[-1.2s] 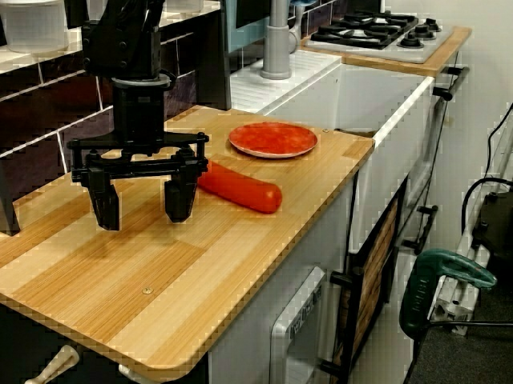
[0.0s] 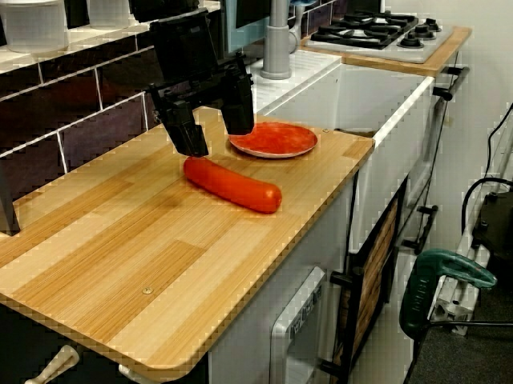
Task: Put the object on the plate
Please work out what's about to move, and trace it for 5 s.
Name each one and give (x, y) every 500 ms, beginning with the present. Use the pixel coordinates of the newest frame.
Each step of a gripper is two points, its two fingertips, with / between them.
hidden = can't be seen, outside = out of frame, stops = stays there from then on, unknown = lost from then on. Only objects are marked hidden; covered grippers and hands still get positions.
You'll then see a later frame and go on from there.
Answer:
red toy sausage: (232, 186) (232, 186) (230, 187) (225, 190) (228, 191) (235, 183) (251, 148) (267, 134) (281, 134) (284, 139) (284, 140)
black robot gripper: (196, 155)/(241, 134) (204, 177)/(243, 155) (208, 197)/(243, 173) (206, 213)/(240, 186) (208, 211)/(239, 186) (213, 199)/(241, 177) (226, 160)/(257, 143) (240, 144)/(272, 131) (255, 143)/(286, 132) (254, 144)/(292, 135) (252, 144)/(292, 135)

